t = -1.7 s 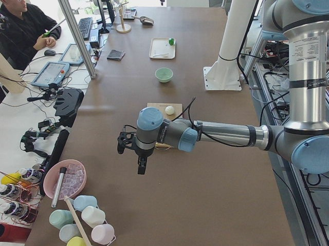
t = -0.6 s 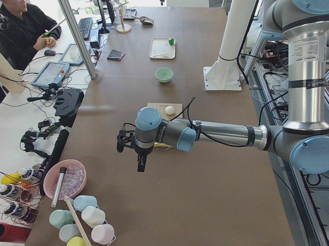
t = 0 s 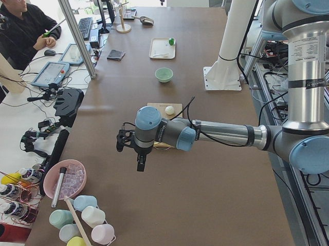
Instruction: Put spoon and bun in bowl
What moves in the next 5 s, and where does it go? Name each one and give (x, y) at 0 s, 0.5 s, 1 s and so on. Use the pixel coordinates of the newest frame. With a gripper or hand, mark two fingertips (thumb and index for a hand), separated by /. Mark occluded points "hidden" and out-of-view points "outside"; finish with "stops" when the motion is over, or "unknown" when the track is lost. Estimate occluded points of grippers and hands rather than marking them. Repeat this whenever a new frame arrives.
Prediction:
hand on the left: (44, 35)/(48, 39) (44, 35)/(48, 39) (44, 35)/(49, 38) (45, 33)/(49, 36) (47, 32)/(51, 33) (50, 29)/(55, 31) (52, 29)/(57, 31) (54, 31)/(59, 34) (56, 34)/(61, 36) stops
hand on the right: (50, 39)/(47, 45) (50, 39)/(47, 45) (50, 39)/(47, 45) (50, 39)/(48, 45) (51, 39)/(49, 44) (55, 37)/(53, 43) (60, 32)/(60, 37) (67, 24)/(68, 27) (73, 16)/(76, 16) (75, 13)/(79, 12) (75, 13)/(79, 12)
robot's left gripper: (140, 169)/(142, 151) (140, 169)/(142, 151) (140, 169)/(142, 151) (140, 169)/(142, 151) (135, 162)/(137, 145) (129, 140)/(134, 124) (130, 126)/(135, 111) (133, 118)/(138, 104) (135, 114)/(141, 101) stops
robot's right gripper: (161, 6)/(163, 3) (162, 6)/(163, 3) (162, 6)/(163, 3) (162, 6)/(163, 3) (160, 5)/(161, 2) (157, 7)/(157, 4) (156, 17)/(155, 14) (153, 29)/(153, 25) (155, 42)/(155, 38) (156, 50)/(156, 46) (156, 55)/(156, 51)

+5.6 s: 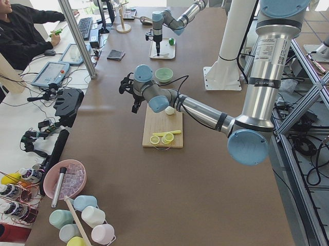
white spoon: (160, 55) (160, 55) (159, 55) (158, 54) (156, 54) (155, 55) (156, 57) (157, 59) (159, 61) (160, 65) (161, 68)
white bun: (170, 110) (170, 110) (170, 110) (170, 110) (170, 110) (170, 110) (170, 110) (170, 110) (169, 109) (166, 106) (163, 103)
robot's left gripper: (135, 111)/(141, 98) (135, 110)/(141, 98) (135, 109)/(141, 97) (142, 104)/(147, 92) (150, 106)/(156, 95) (159, 113)/(165, 102) (164, 114)/(169, 104) (166, 112)/(169, 107) (168, 106)/(168, 106) (165, 103)/(165, 102) (161, 100)/(161, 99)
robot's right gripper: (158, 57)/(157, 54) (158, 57)/(158, 55) (156, 56)/(156, 55) (153, 55)/(153, 54) (152, 55)/(152, 54) (151, 56)/(151, 55) (152, 58)/(152, 58) (154, 61)/(154, 60) (154, 63)/(154, 62) (155, 67)/(155, 66) (157, 70)/(157, 69)

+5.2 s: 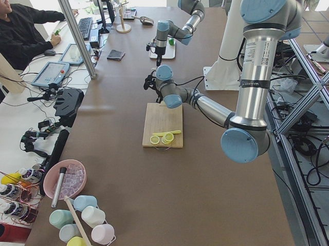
white bun: (162, 102) (162, 100) hidden hidden hidden hidden hidden (166, 78) stops
robot's left gripper: (161, 100)/(161, 99) (160, 98)/(160, 97) (156, 86)/(156, 85) (157, 70)/(157, 69) (160, 68)/(160, 68) (158, 71)/(159, 68) (157, 73)/(160, 63) (138, 81)/(143, 72) (116, 106)/(123, 96) (111, 138)/(120, 125) (120, 160)/(125, 144)
robot's right gripper: (157, 71)/(157, 70) (157, 73)/(158, 70) (153, 65)/(154, 61) (150, 53)/(151, 49) (149, 47)/(148, 42) (149, 44)/(148, 39) (147, 39)/(147, 35) (148, 27)/(148, 22) (153, 17)/(153, 12) (160, 8)/(158, 4) (163, 6)/(162, 1)

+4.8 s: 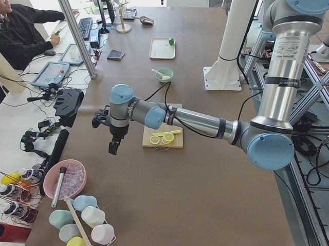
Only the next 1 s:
robot's left gripper: (114, 153)/(122, 139) (123, 161)/(127, 144) (123, 161)/(127, 144)

